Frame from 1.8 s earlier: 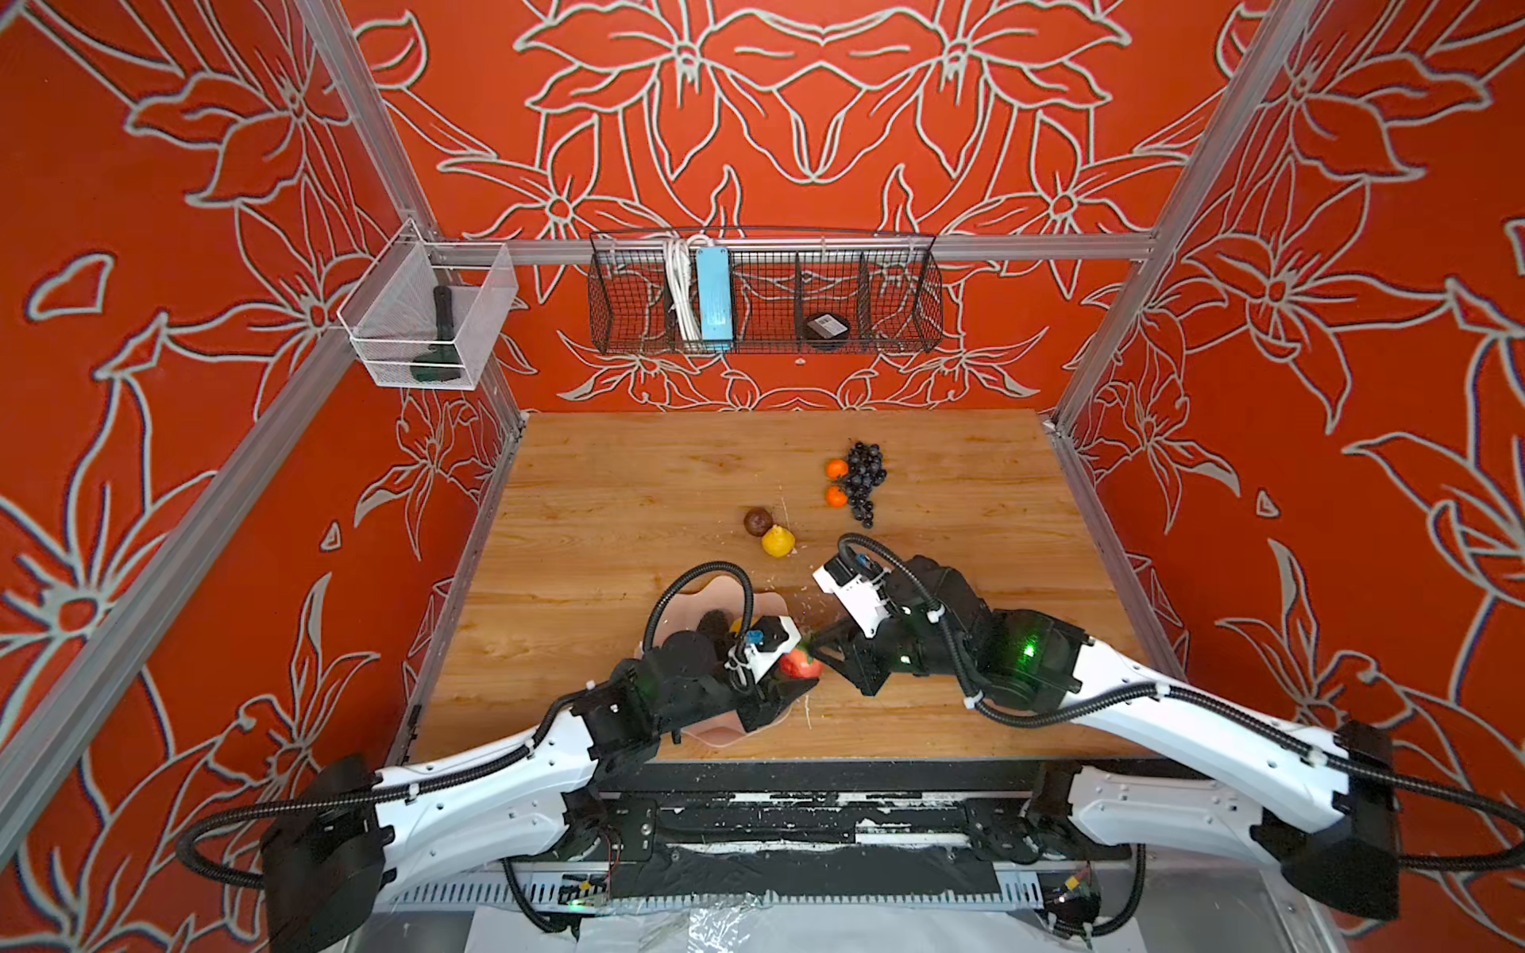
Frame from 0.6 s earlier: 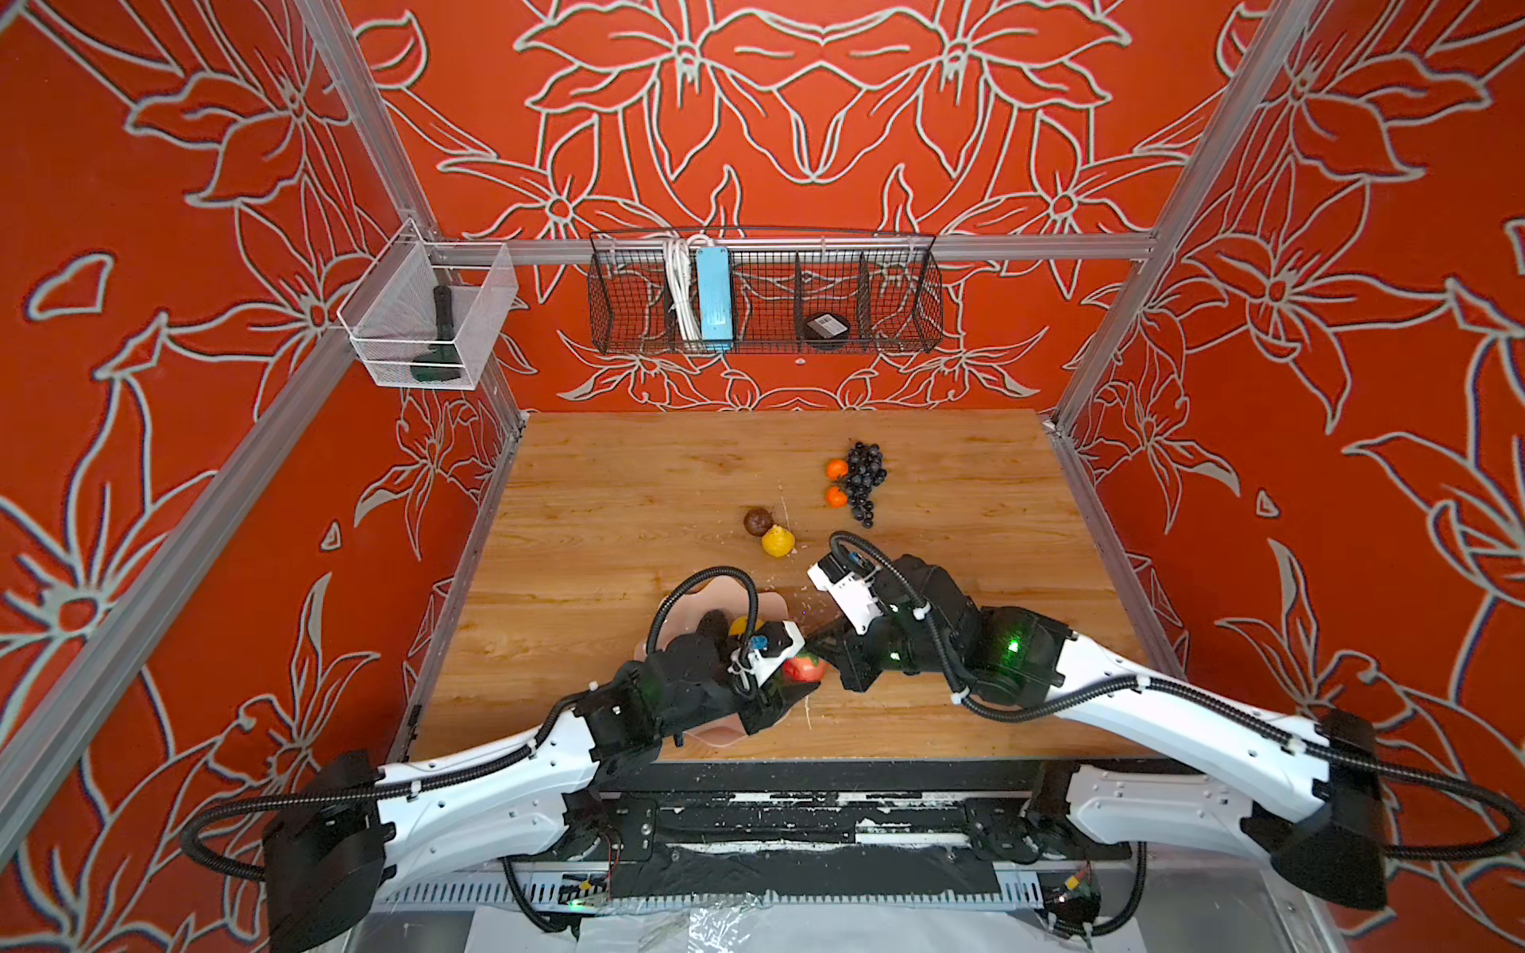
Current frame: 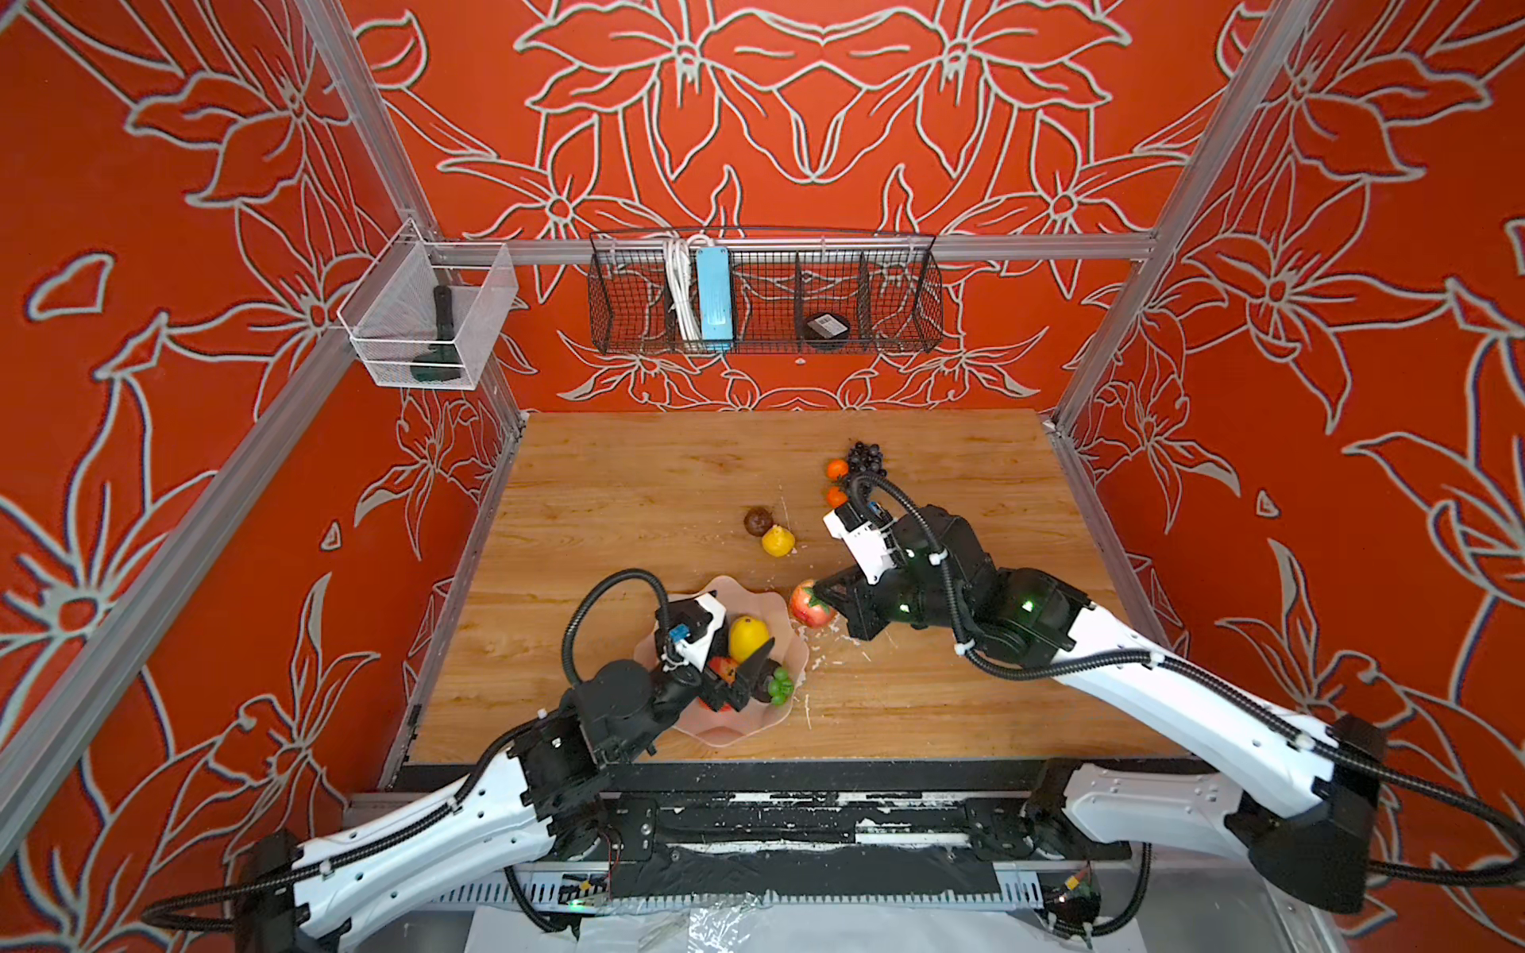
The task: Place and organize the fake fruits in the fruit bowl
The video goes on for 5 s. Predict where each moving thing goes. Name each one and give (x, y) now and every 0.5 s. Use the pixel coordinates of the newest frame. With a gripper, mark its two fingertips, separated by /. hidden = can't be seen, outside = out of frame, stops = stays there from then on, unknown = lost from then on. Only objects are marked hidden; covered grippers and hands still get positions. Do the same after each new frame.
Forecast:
red strawberry with green top: (813, 605) (779, 598) (736, 596) (727, 596) (735, 599) stops
left gripper: (774, 643)/(734, 629) (689, 598)/(670, 615) (682, 598)/(665, 617) (682, 598)/(665, 617) (683, 598)/(665, 617) (684, 598)/(665, 617) (685, 598)/(667, 616) (685, 596)/(666, 613) (673, 593)/(650, 611) stops
right gripper: (813, 588)/(832, 615) (777, 579)/(798, 603) (734, 574)/(755, 596) (722, 574)/(746, 591) (726, 578)/(752, 593) (727, 580)/(756, 593) (727, 579)/(758, 592) (752, 568)/(780, 587) (785, 547)/(807, 571) (774, 530)/(794, 550) (764, 522)/(786, 541)

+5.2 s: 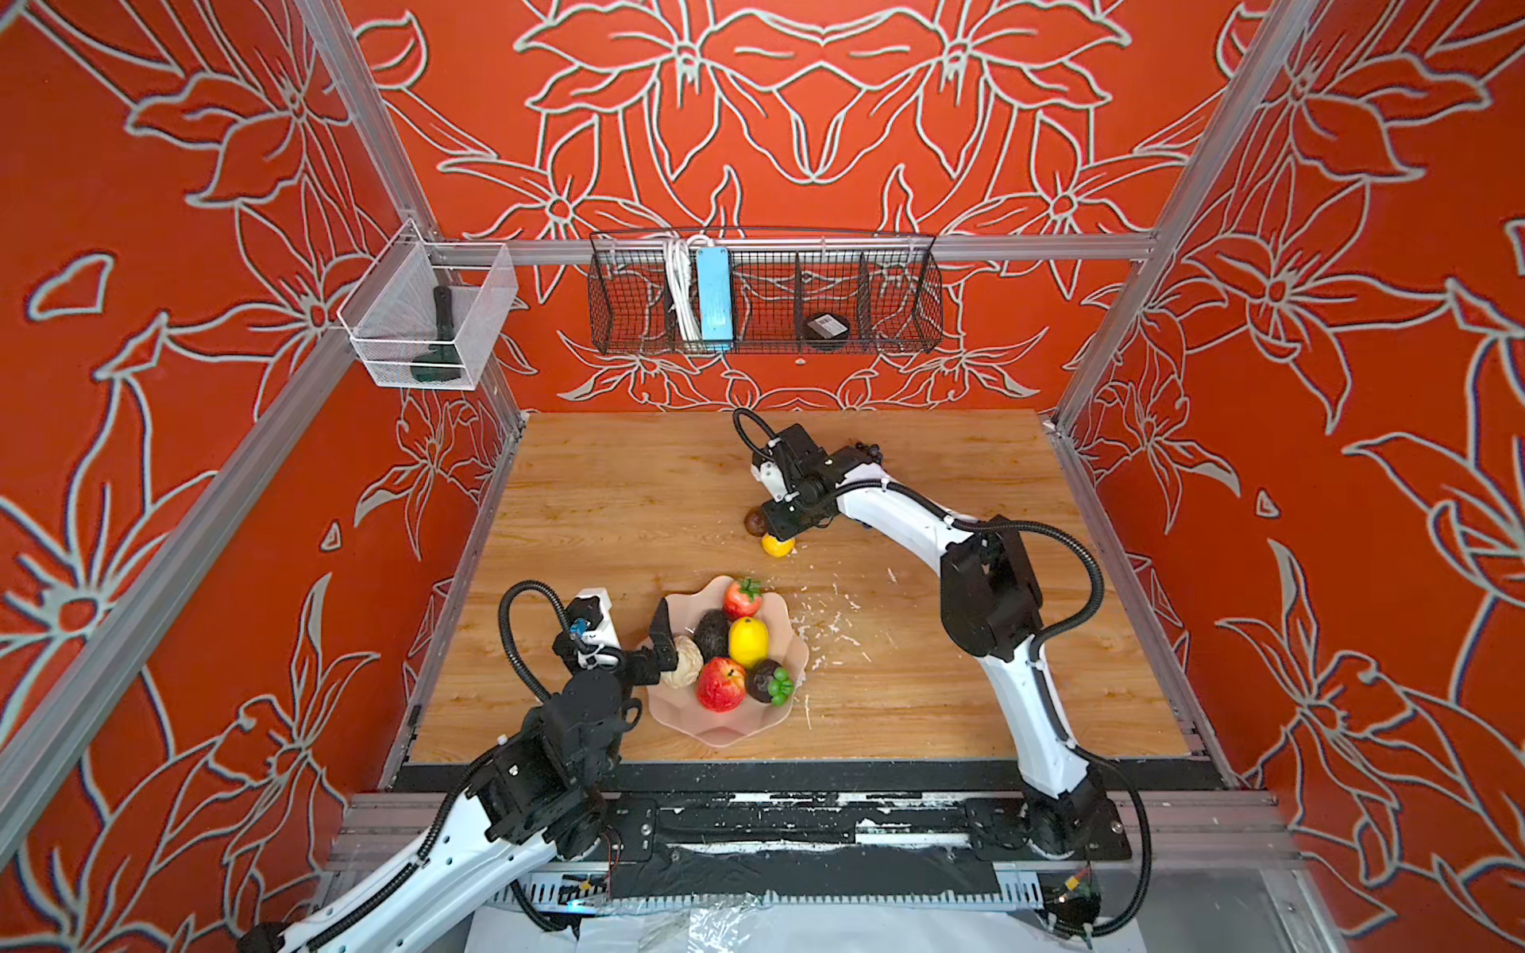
small yellow pear: (779, 541) (779, 541) (779, 542) (779, 546) hidden hidden hidden hidden (705, 600) hidden hidden
left gripper: (665, 596)/(646, 615) (665, 596)/(646, 615) (665, 596)/(646, 615) (665, 596)/(646, 615) (665, 596)/(646, 615) (665, 596)/(646, 615) (659, 596)/(639, 615) (645, 596)/(623, 617) (629, 598)/(605, 620) stops
right gripper: (762, 522)/(786, 541) (762, 522)/(786, 541) (763, 524)/(787, 543) (766, 535)/(788, 552) (762, 543)/(782, 558) (762, 544)/(781, 557) (768, 539)/(787, 554) (750, 555)/(770, 573) (713, 588)/(736, 608) (682, 602)/(706, 623) (669, 607)/(694, 630)

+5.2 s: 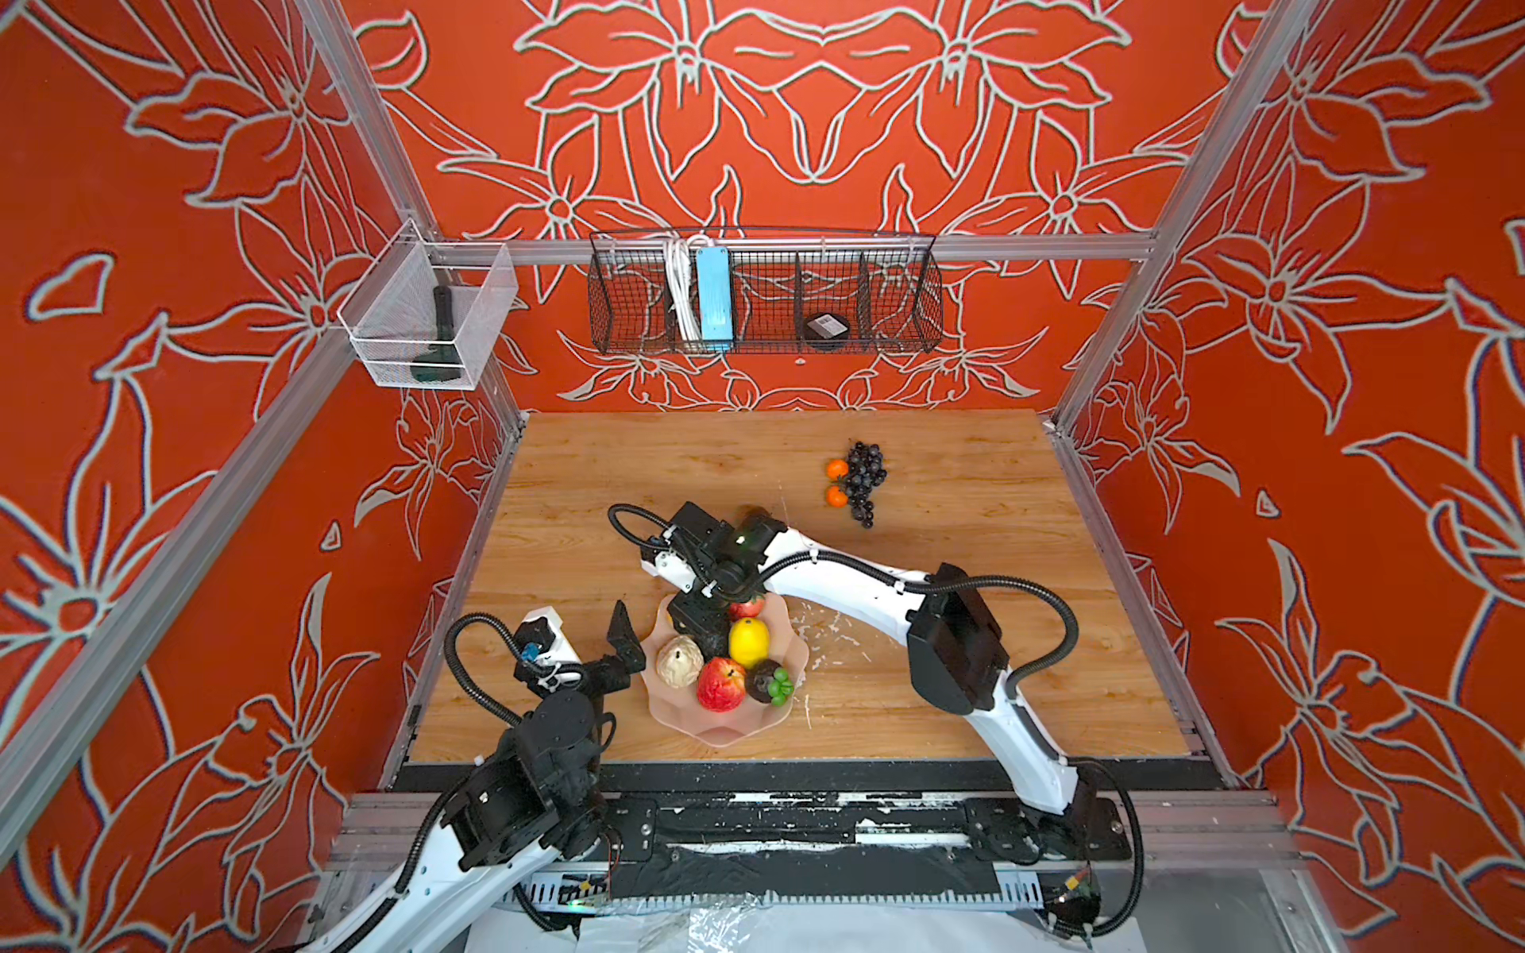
left gripper: (619, 598)/(598, 622) (619, 598)/(598, 622) (622, 598)/(599, 622) (663, 583)/(639, 600) (730, 557)/(715, 551) (786, 532)/(787, 501) (787, 530)/(785, 503) (780, 532)/(768, 513) (773, 535)/(752, 523) (769, 549)/(760, 529) (776, 574)/(777, 545)
right gripper: (667, 610)/(693, 634) (665, 615)/(696, 639) (662, 605)/(694, 629) (717, 595)/(747, 623) (794, 608)/(824, 645) (849, 633)/(880, 682) (854, 646)/(885, 696) (851, 652)/(883, 701) (848, 658)/(880, 705) (848, 643)/(880, 685) (846, 619)/(882, 656)

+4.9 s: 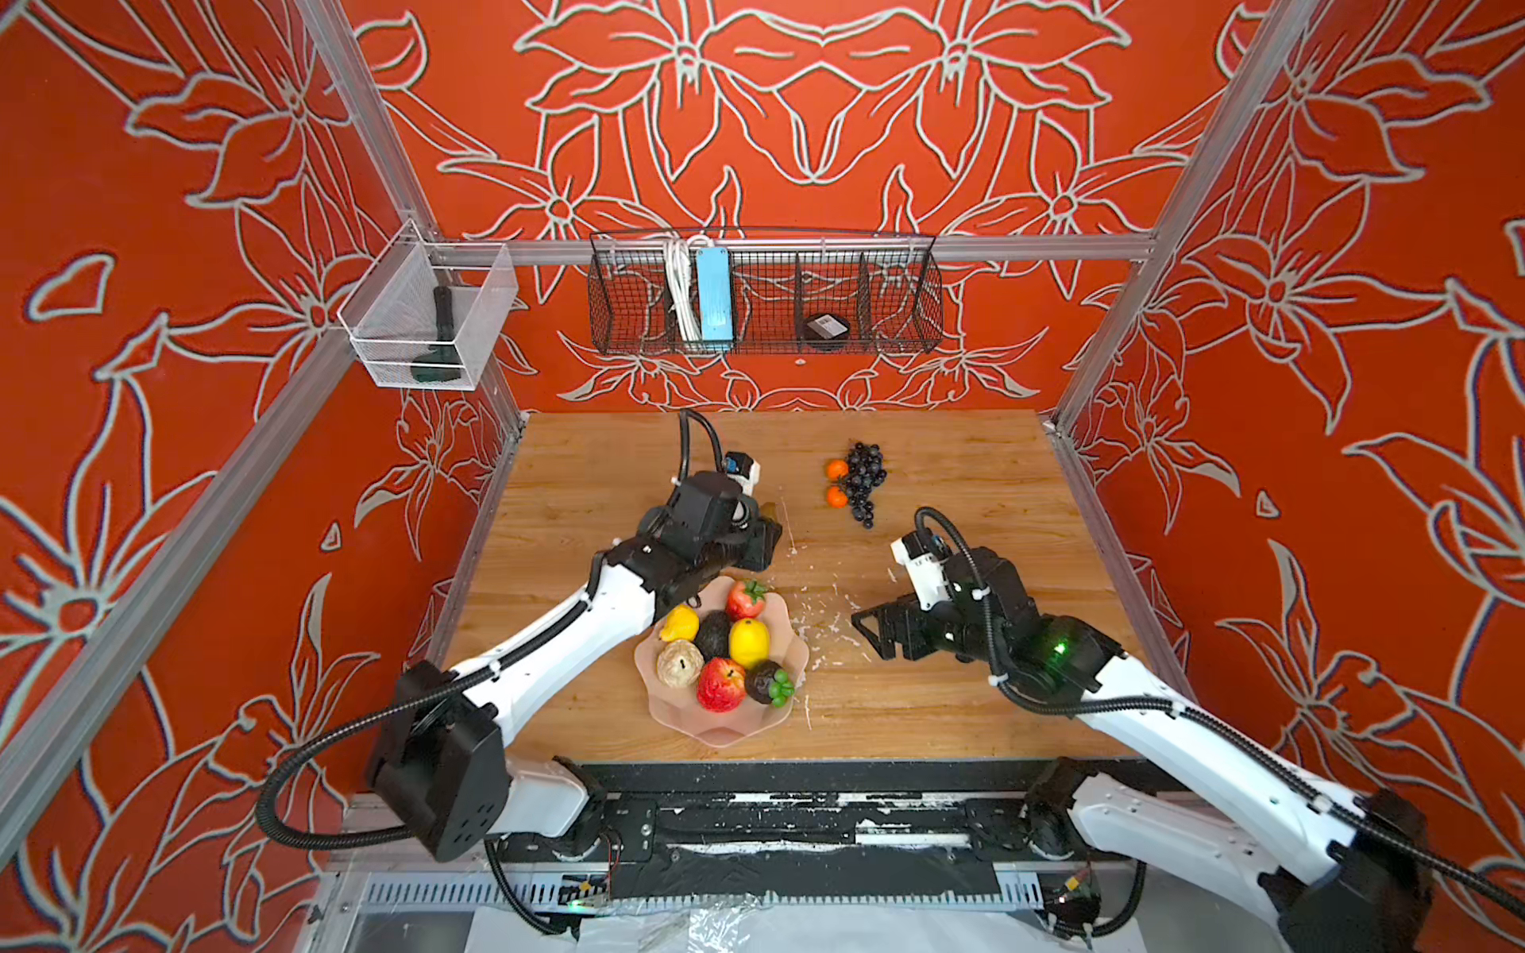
round brown-green fruit: hidden (780, 601) (774, 639) (801, 641) (803, 641) (820, 619) hidden hidden hidden hidden hidden
left gripper: (767, 562)/(777, 531) (801, 617)/(778, 593) (803, 653)/(772, 627) (810, 655)/(789, 629) (817, 660)/(789, 629) (786, 640)/(742, 622) (706, 588)/(685, 605) stops
right gripper: (851, 619)/(884, 658) (826, 619)/(867, 652) (789, 629)/(832, 660) (784, 639)/(824, 669) (789, 636)/(822, 667) (798, 619)/(833, 650) (792, 633)/(823, 663) (777, 637)/(807, 665) (769, 640)/(797, 666) (763, 643)/(791, 669) (776, 598)/(801, 625)

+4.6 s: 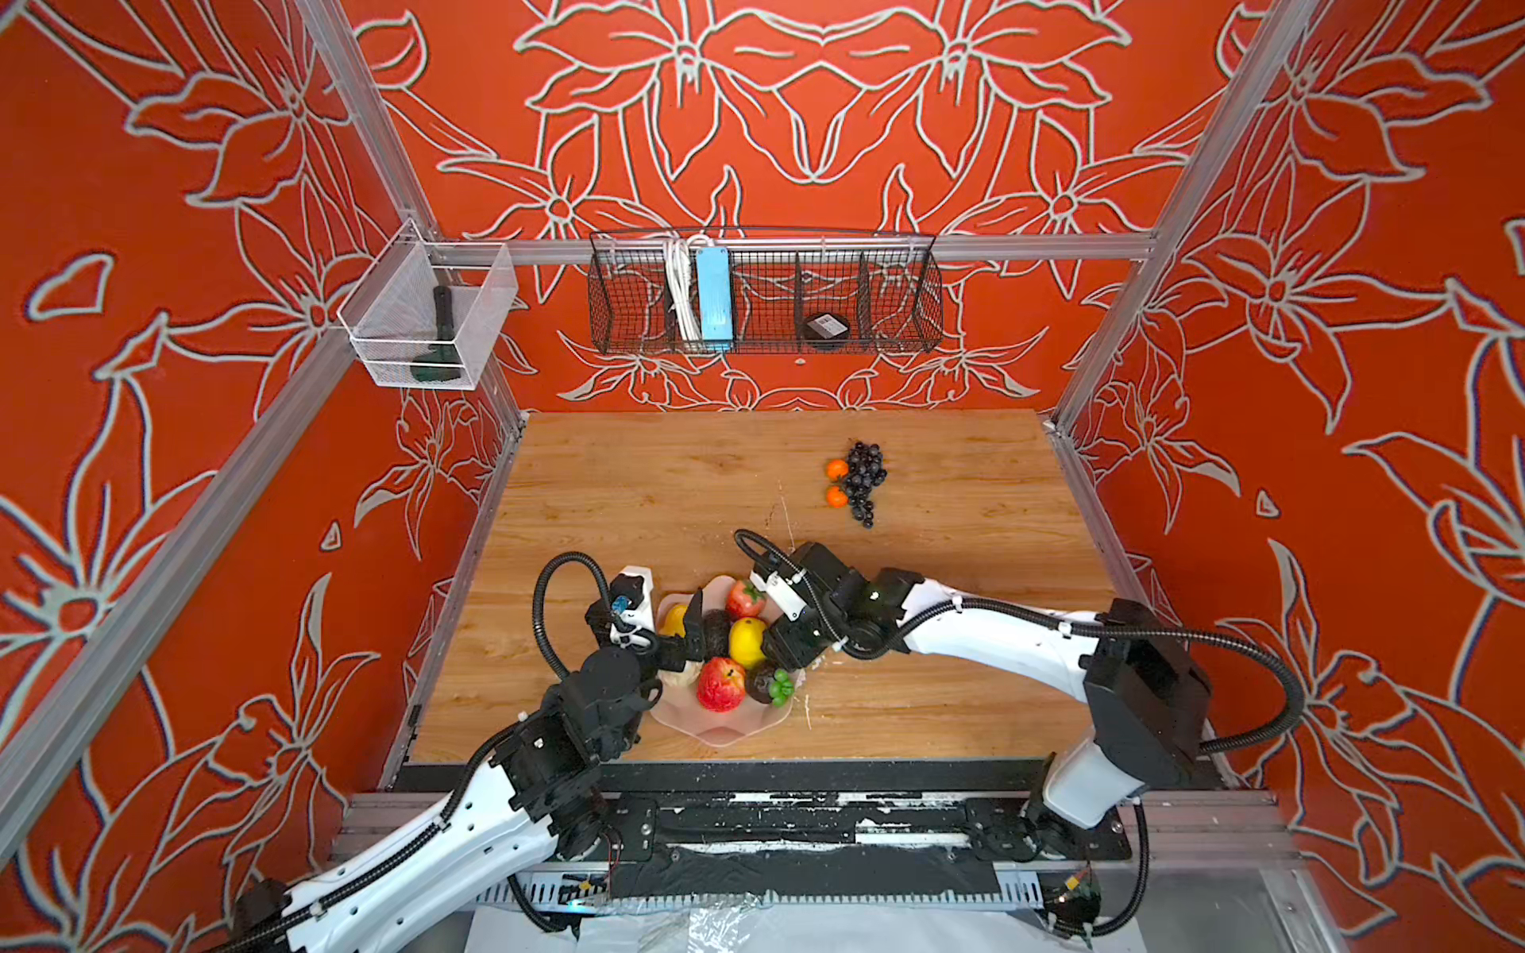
joined pair of small oranges: (836, 481) hidden hidden hidden (836, 481) (836, 481) (836, 481) (832, 486) (826, 500) (809, 534) (800, 554)
right gripper: (762, 643)/(791, 669) (778, 591)/(803, 618) (793, 539)/(814, 567) (810, 501)/(828, 529) (829, 481)/(846, 508) (827, 477)/(844, 505) (825, 476)/(841, 505) (824, 476)/(839, 505) (825, 493)/(840, 520) (814, 531)/(832, 559) (811, 555)/(834, 585)

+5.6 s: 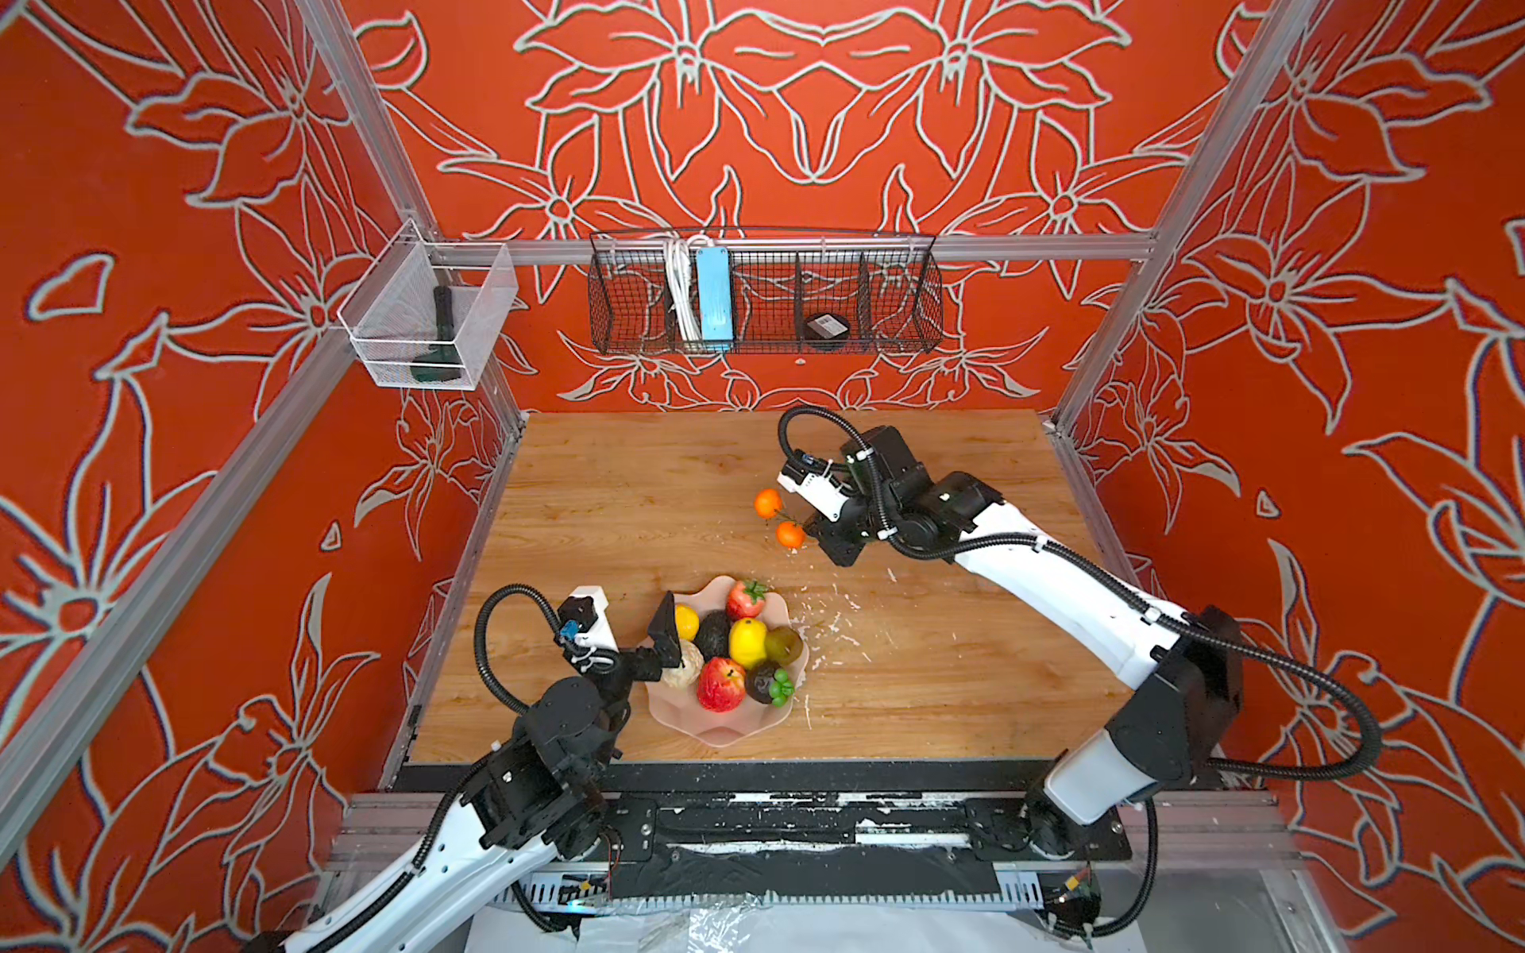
joined pair of small oranges: (779, 519) (720, 577) (711, 595) stops
right gripper: (803, 522)/(836, 562) (746, 569)/(779, 591) (731, 584)/(767, 606) (723, 588)/(761, 610) (722, 591)/(760, 614) (732, 592)/(770, 615) (744, 593)/(780, 615) (800, 570)/(827, 599) (871, 518)/(883, 556) (849, 470)/(856, 502) (839, 453)/(846, 486)

